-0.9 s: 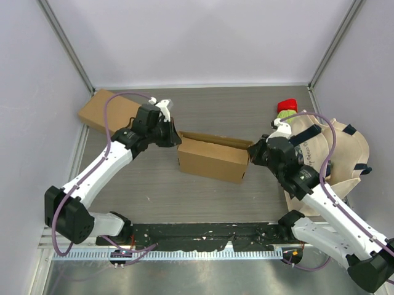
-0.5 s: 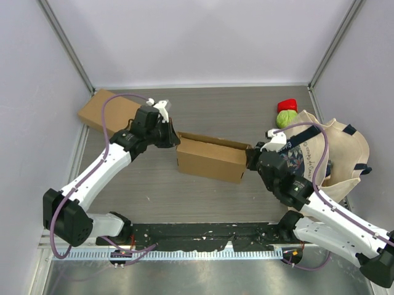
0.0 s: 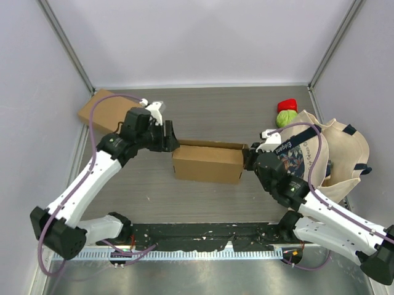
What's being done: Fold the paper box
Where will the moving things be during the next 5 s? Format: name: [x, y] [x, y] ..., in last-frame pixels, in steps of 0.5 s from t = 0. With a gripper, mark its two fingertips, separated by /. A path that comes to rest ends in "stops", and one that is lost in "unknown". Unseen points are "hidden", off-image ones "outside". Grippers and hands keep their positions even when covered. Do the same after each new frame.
long brown cardboard box: [208, 162] [206, 160] [209, 171] [211, 182] [215, 184] [216, 184] [217, 184] [217, 179] [218, 179] [215, 181] [213, 181]
robot's left gripper: [167, 143]/[180, 145] [202, 115]/[206, 115] [210, 142]/[213, 143] [211, 154]/[215, 155] [213, 154]/[218, 156] [226, 152]/[230, 153] [231, 161]/[236, 163] [230, 158]/[236, 161] [229, 158]/[237, 161] [226, 160]/[235, 164] [198, 152]/[202, 153]
robot's right gripper: [244, 151]/[244, 151] [241, 148]/[241, 148] [238, 147]/[239, 147] [233, 153]/[243, 152] [244, 160]/[260, 159] [256, 186]/[256, 187] [232, 187]/[232, 188] [241, 181]/[241, 181] [245, 140]/[245, 140] [243, 158]/[243, 158] [242, 156]/[242, 156]

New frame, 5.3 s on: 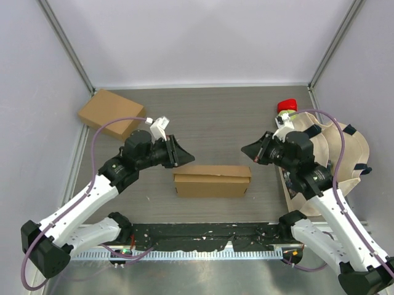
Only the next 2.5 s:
long brown cardboard box: [212, 181] [212, 181] [212, 181] [208, 182] [209, 174] [208, 128]
robot's left gripper: [192, 158]/[195, 158] [187, 168]/[189, 167] [184, 176]/[186, 176] [164, 160]/[181, 158] [174, 182]/[184, 179] [177, 119]/[187, 116]
robot's right gripper: [243, 149]/[243, 149] [241, 166]/[241, 166] [241, 171]/[241, 171] [238, 156]/[252, 159] [235, 174]/[245, 176] [229, 105]/[238, 106]

